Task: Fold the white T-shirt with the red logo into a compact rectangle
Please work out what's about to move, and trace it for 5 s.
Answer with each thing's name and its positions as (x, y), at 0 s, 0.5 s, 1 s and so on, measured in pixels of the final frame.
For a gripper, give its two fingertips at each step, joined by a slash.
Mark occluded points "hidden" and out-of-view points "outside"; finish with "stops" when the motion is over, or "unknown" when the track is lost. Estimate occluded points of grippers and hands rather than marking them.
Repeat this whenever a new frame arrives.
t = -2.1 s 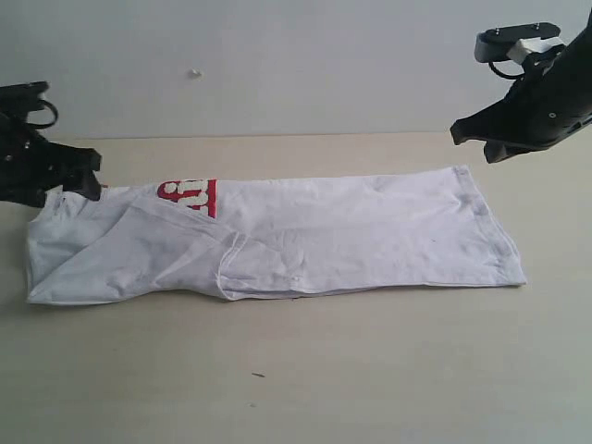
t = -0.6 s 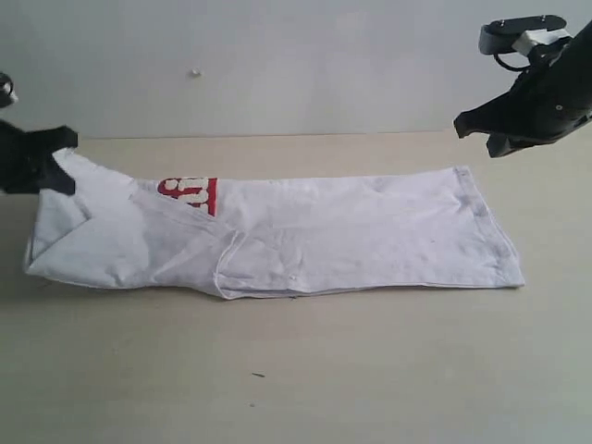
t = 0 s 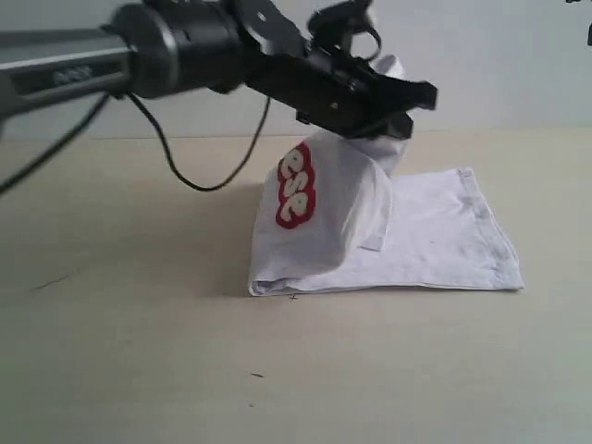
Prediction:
white T-shirt with red logo: (368, 226) (377, 240) (376, 239) (374, 239) (374, 242) (373, 245) (373, 248) (373, 248) (373, 248) (387, 230) (409, 225)
robot's left gripper: (405, 128)/(415, 128) (324, 100)/(364, 108) (273, 113)/(304, 118) (273, 117)/(304, 123) (273, 119)/(303, 125) (253, 165)/(282, 173) (252, 177)/(280, 187) (255, 170)/(283, 180) (255, 170)/(283, 180) stops
robot's right gripper: outside (515, 145)/(551, 151) (473, 226)/(505, 234) (458, 234)/(483, 242) (458, 255)/(459, 255) (473, 245)/(488, 248) (458, 217)/(489, 224) (443, 212)/(474, 217) (444, 225)/(455, 226) (457, 157)/(458, 157) (494, 109)/(507, 103)

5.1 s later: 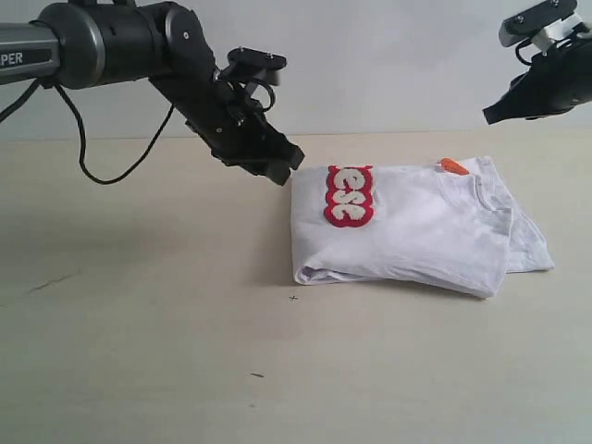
white T-shirt with red logo: (413, 226) (413, 226) (377, 246) (283, 283) (283, 283) (269, 291) (255, 298) (247, 302) stops
robot's left gripper: (262, 168)/(289, 179) (312, 247)/(312, 247) (255, 287)/(256, 288) (141, 324)/(142, 325) (240, 248)/(241, 249) (226, 292)/(226, 293) (198, 293)/(199, 293) (180, 172)/(180, 173) (115, 104)/(116, 104) (25, 48)/(26, 49) (189, 314)/(190, 315)
robot's right gripper: (503, 100)/(517, 93) (499, 141)/(500, 141) (494, 156)/(495, 156) (490, 167)/(490, 167) (488, 169)/(488, 169) (488, 167)/(488, 167) (458, 164)/(475, 164) (483, 80)/(483, 80) (554, 32)/(554, 32) outside outside

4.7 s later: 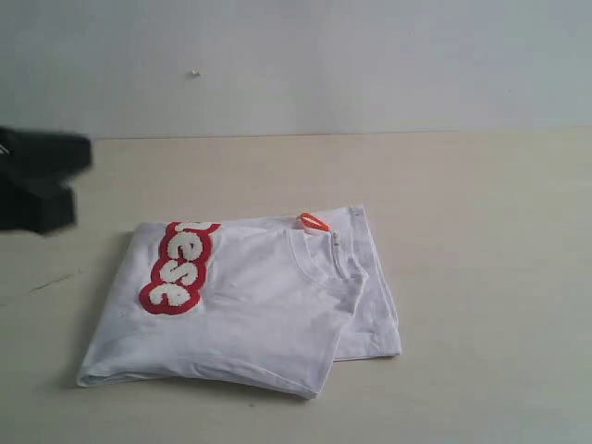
white T-shirt with red logo: (247, 302) (247, 302) (278, 266) stops
robot's left gripper: (96, 161)/(96, 161) (228, 299)/(228, 299) (276, 256)/(276, 257) (226, 91)/(227, 92) outside outside outside outside outside outside outside

